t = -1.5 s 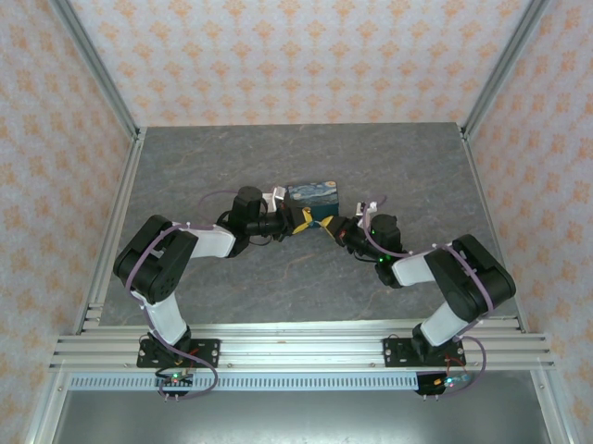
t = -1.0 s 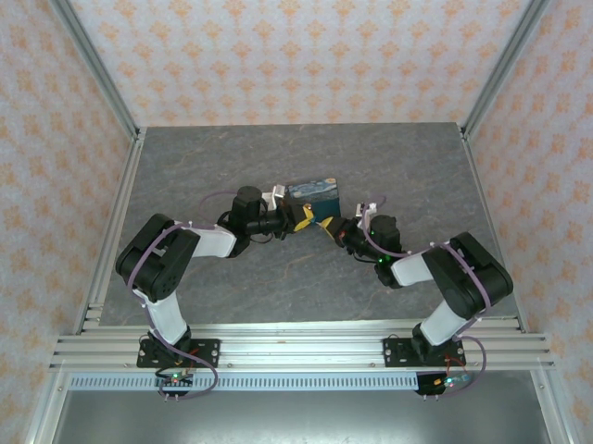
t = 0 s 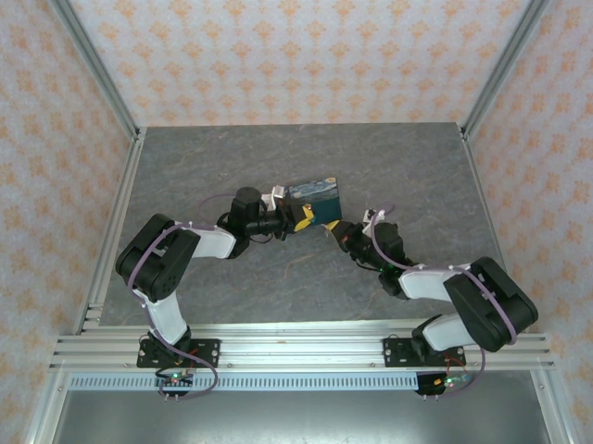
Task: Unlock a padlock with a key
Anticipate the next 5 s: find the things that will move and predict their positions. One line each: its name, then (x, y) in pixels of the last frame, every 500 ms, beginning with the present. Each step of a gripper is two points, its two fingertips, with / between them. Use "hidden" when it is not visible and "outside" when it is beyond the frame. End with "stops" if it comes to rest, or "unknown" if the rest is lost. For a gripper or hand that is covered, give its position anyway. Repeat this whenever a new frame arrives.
small silver key: (325, 228) (323, 226) (321, 224) (320, 222) (320, 223) (321, 223) (320, 221) (319, 220) stops
robot's right gripper: (326, 227)/(326, 227) (323, 226)/(323, 226) (321, 221)/(321, 221) (319, 220)/(319, 220) (321, 222)/(321, 222) (321, 222)/(321, 223) (319, 220)/(319, 220) (318, 218)/(318, 218) (319, 218)/(319, 218) (319, 215)/(319, 215) (317, 213)/(317, 213)

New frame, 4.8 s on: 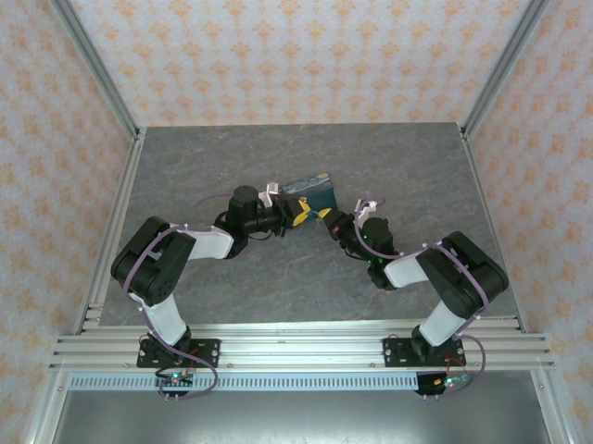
Starry Night tin box: (309, 198) (307, 198) (305, 198) (304, 198) (304, 198) (304, 198) (303, 197) (303, 196) (300, 192) (296, 192) (297, 196)
small blue padlock: (309, 211) (307, 211) (306, 211) (306, 211) (306, 210) (306, 210) (306, 208) (305, 207) (301, 202) (298, 203) (304, 214)
small silver key: (318, 216) (316, 217) (314, 218) (313, 217) (313, 215) (313, 213) (312, 211) (311, 210) (306, 205) (302, 207) (306, 222)
robot's left gripper: (313, 213)/(313, 213) (310, 212)/(310, 211) (309, 213)/(310, 212) (309, 215)/(309, 214) (309, 214)/(310, 214) (309, 212)/(310, 211) (309, 209)/(309, 208) (309, 208)/(309, 208) (305, 203)/(305, 202) (302, 204)/(303, 204) (307, 220)/(307, 219)
robot's right gripper: (317, 214)/(317, 214) (314, 212)/(314, 212) (312, 215)/(312, 215) (313, 215)/(313, 215) (314, 211)/(314, 211) (314, 210)/(314, 210) (313, 208)/(313, 208) (312, 208)/(312, 208) (304, 202)/(304, 202) (301, 202)/(301, 203) (305, 209)/(311, 220)

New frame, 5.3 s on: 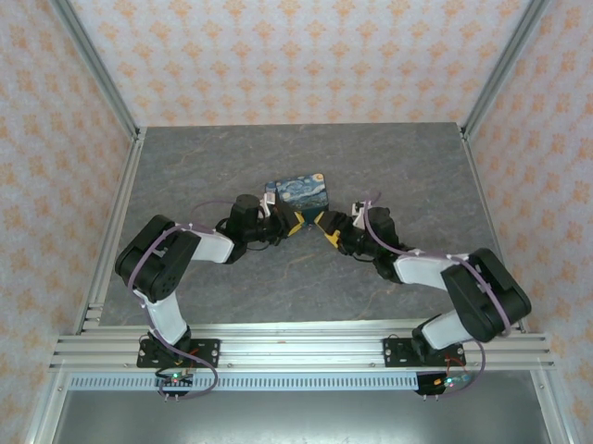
small blue padlock: (307, 221) (308, 225) (309, 226) (309, 226) (309, 226) (307, 226) (307, 227) (306, 231) (306, 234) (308, 225) (308, 225)
small silver key: (309, 228) (312, 232) (314, 233) hidden hidden hidden hidden hidden (313, 243) (306, 235) (306, 235)
robot's left gripper: (306, 224)/(306, 223) (308, 226)/(309, 225) (310, 226)/(310, 225) (310, 226)/(311, 225) (311, 226)/(311, 226) (309, 225)/(310, 224) (308, 227)/(309, 227) (301, 239)/(306, 235) (288, 243)/(303, 234) (272, 230)/(295, 219) (270, 212)/(293, 200)
robot's right gripper: (313, 223)/(323, 232) (314, 232)/(324, 228) (311, 237)/(319, 231) (307, 235)/(315, 228) (308, 232)/(314, 227) (307, 229)/(308, 228) (301, 233)/(316, 223) (305, 237)/(323, 235) (300, 233)/(317, 235) (301, 200)/(319, 203) (311, 226)/(323, 227)

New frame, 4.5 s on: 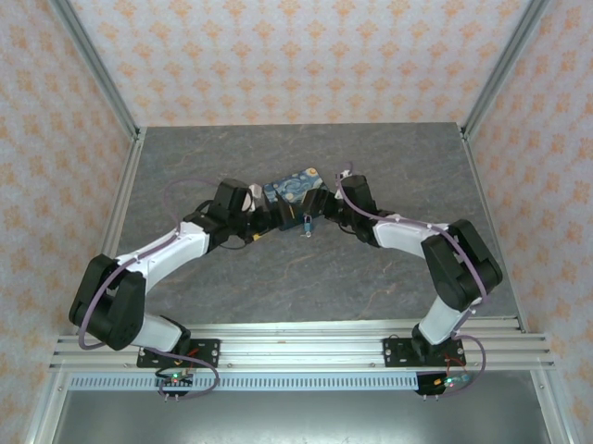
robot's left gripper: (272, 230)/(294, 219) (270, 212)/(294, 199) (271, 209)/(294, 197) (272, 208)/(295, 196) (272, 207)/(295, 195) (272, 207)/(295, 195) (272, 208)/(295, 196) (273, 207)/(296, 194) (274, 207)/(296, 194) (267, 211)/(292, 199) (263, 212)/(292, 207)
robot's right gripper: (301, 201)/(319, 204) (311, 226)/(323, 227) (306, 227)/(317, 227) (299, 231)/(308, 230) (309, 232)/(309, 232) (306, 229)/(315, 229) (300, 222)/(308, 223) (300, 222)/(306, 222) (303, 224)/(307, 224) (306, 226)/(306, 226) (309, 227)/(309, 227)

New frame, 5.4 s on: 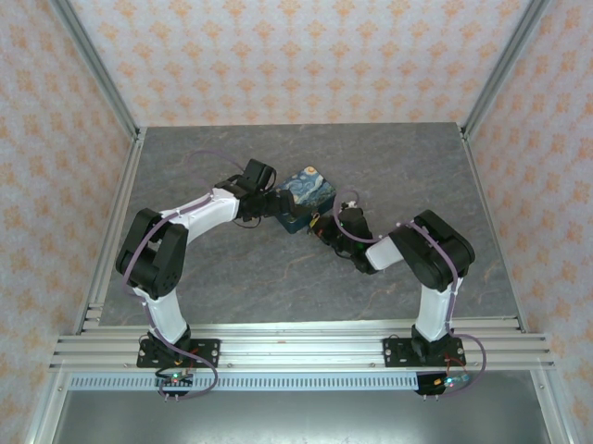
Starry Night tin box: (303, 199) (303, 196) (300, 194) (296, 193) stops
small blue padlock: (314, 220) (318, 215) (319, 209) (317, 204) (316, 199) (321, 201) (324, 198) (340, 211) (350, 220) stops
small silver key: (309, 230) (313, 224) (315, 218) (314, 212) (315, 206) (319, 209) (321, 207) (336, 220) (343, 226) stops
robot's left gripper: (264, 212)/(292, 207) (267, 210)/(294, 205) (269, 210)/(296, 205) (270, 209)/(296, 204) (270, 209)/(296, 204) (272, 210)/(297, 205) (273, 209)/(298, 205) (273, 209)/(298, 204) (262, 207)/(292, 201) (186, 180)/(224, 175) (171, 214)/(205, 209)
robot's right gripper: (310, 225)/(310, 225) (314, 217)/(314, 217) (316, 211)/(316, 211) (315, 206)/(315, 206) (315, 201)/(315, 201) (319, 202)/(319, 202) (319, 195)/(319, 195) (339, 211)/(339, 211) (356, 213)/(373, 226) (394, 187)/(424, 201) (412, 202)/(445, 213)

